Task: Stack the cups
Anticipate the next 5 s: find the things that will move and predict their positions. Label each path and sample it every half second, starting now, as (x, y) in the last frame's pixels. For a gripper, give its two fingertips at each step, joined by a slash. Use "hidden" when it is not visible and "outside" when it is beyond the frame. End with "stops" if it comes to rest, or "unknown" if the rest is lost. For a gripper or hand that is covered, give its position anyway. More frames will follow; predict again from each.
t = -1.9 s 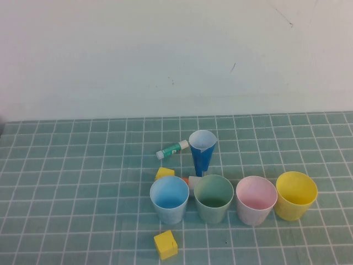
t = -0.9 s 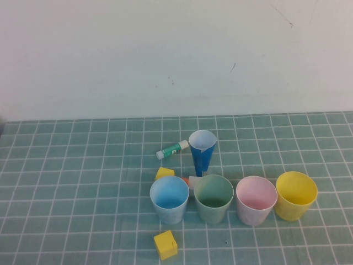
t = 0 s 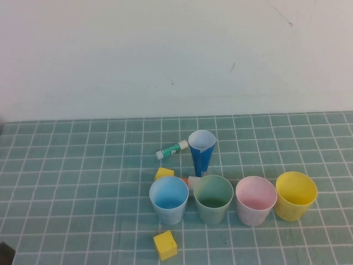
light blue cup: (169, 199) (169, 199) (169, 199) (168, 200) (167, 200) (172, 180) (189, 165) (207, 176) (210, 184) (212, 191) (213, 191)
robot's left gripper: (14, 253)/(14, 253) (49, 202)/(49, 202) (112, 175)/(112, 175) (142, 183)/(157, 188) (156, 195)/(174, 199) (166, 187)/(167, 187) (199, 168)/(199, 168) (208, 177)/(208, 177) (203, 172)/(217, 180) (181, 114)/(182, 115) (122, 180)/(122, 180)

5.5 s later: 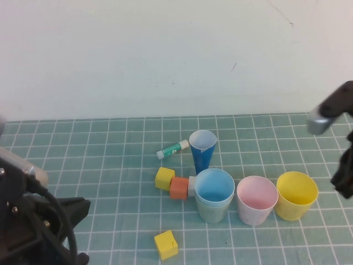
yellow cup: (296, 195) (296, 195) (292, 198) (297, 165) (289, 165) (271, 186) (261, 199) (277, 170) (251, 146) (231, 158) (219, 175)
pink cup: (256, 200) (256, 200) (253, 202) (256, 202) (258, 203) (259, 203) (259, 204) (274, 175) (247, 152) (228, 165) (218, 181)
robot's left gripper: (96, 213)/(96, 213) (95, 214)/(95, 214) (94, 214)/(95, 214) (91, 213)/(91, 213) (90, 216)/(91, 217) (88, 222)/(88, 222) stops
robot's right gripper: (340, 184)/(340, 184) (303, 193)/(324, 182) (294, 194)/(301, 191) (324, 139)/(325, 138) (285, 154)/(286, 154) (271, 174)/(277, 170) (264, 191)/(279, 183) (279, 176)/(280, 175) (262, 117)/(264, 116) (231, 154)/(232, 153) (225, 162)/(234, 154)

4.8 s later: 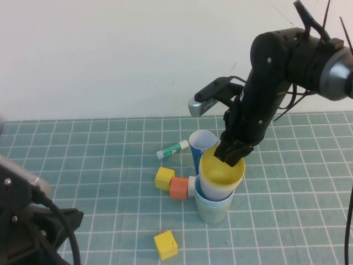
yellow cup: (221, 171) (216, 183) stops
pink cup: (220, 177) (216, 188) stops
robot's left gripper: (87, 222)/(87, 222) (89, 223)/(89, 223) (71, 250)/(71, 250) outside outside stops
robot's right gripper: (230, 162)/(233, 158) (229, 107)/(231, 104) (291, 121)/(291, 121) outside outside outside outside outside outside stops

